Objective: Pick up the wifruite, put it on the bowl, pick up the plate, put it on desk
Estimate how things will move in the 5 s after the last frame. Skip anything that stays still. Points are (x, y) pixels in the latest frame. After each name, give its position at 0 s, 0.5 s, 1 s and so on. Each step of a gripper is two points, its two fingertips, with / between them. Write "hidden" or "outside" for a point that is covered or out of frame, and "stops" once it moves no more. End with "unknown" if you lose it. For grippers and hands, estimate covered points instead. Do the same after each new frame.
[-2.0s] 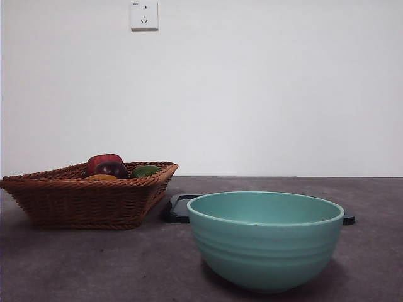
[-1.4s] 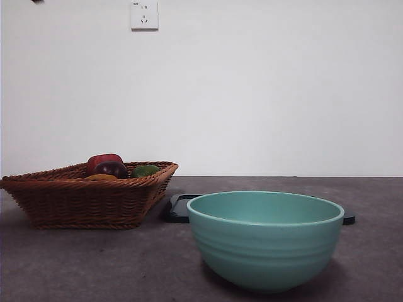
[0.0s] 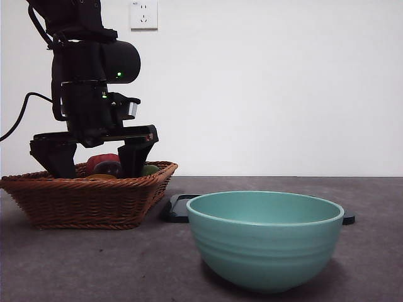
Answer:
orange fruit: (101, 190) (91, 173) (74, 95) (92, 10) (202, 90) (257, 178) (261, 222) (259, 236) (259, 241) stops
left gripper: (73, 194)/(128, 192) (71, 172)/(113, 173) (50, 92)/(101, 98) (56, 7)/(126, 7) (167, 90)/(240, 89) (222, 178)/(296, 185) (227, 223)/(299, 230) (225, 206)/(313, 210) (224, 188)/(324, 190) outside outside

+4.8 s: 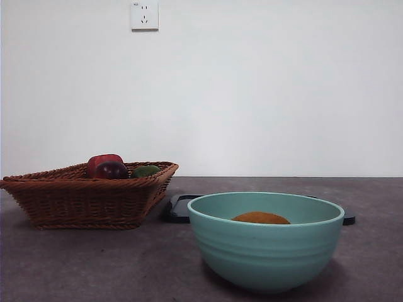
orange fruit: (259, 241) (259, 241) (259, 241) (259, 241) (259, 241) (259, 241) (259, 241) (251, 189) (236, 157) (245, 188) hidden
teal bowl: (266, 240) (266, 240) (266, 240) (266, 240) (266, 240) (266, 240) (266, 240) (255, 189) (236, 157) (245, 188) (247, 191)
right gripper: outside outside outside outside (326, 137)/(396, 166) (313, 209)/(386, 225) (314, 242)/(345, 248) (295, 182)/(304, 184) (268, 150)/(275, 152) (274, 184)/(281, 187) (273, 159)/(296, 168)

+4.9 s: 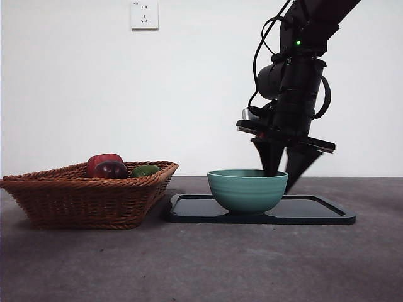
left gripper: outside outside outside outside outside (172, 29)/(227, 2) (205, 128)/(262, 122) (215, 170)/(269, 171) (215, 152)/(268, 156) (228, 164)/(283, 169) (231, 182)/(277, 184)
right gripper: (270, 185)/(285, 193) (283, 62)/(336, 72) outside outside outside outside outside outside outside outside outside

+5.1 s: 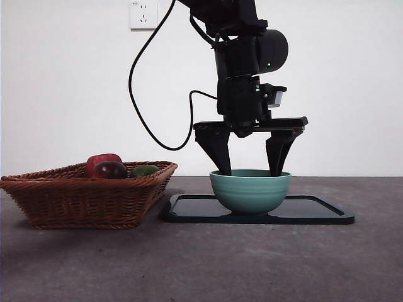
orange fruit: hidden hidden (230, 119) (152, 71) (75, 111) (84, 161) (98, 189) stops
left gripper: (230, 186)/(275, 187) (230, 192)/(265, 192) (212, 116)/(249, 122) (130, 62)/(172, 74) (50, 108)/(99, 114) (61, 161)/(105, 162) (74, 181)/(125, 181) (75, 117)/(135, 101) (78, 56)/(137, 23) outside outside

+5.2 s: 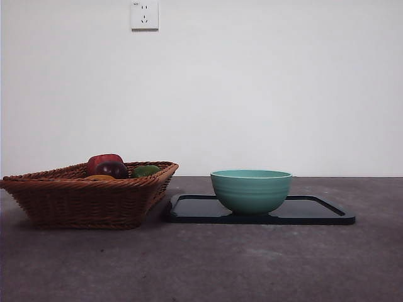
teal bowl: (251, 191) (251, 191) (251, 191) (255, 182) (268, 155) (274, 184) (265, 235) stops
right gripper: outside (255, 75)/(315, 96) (264, 162)/(317, 172) (286, 176)/(298, 181) (300, 148)/(306, 150) (309, 177)/(316, 178) (292, 219)/(320, 224) (301, 108)/(356, 118) (327, 0)/(387, 11) outside outside

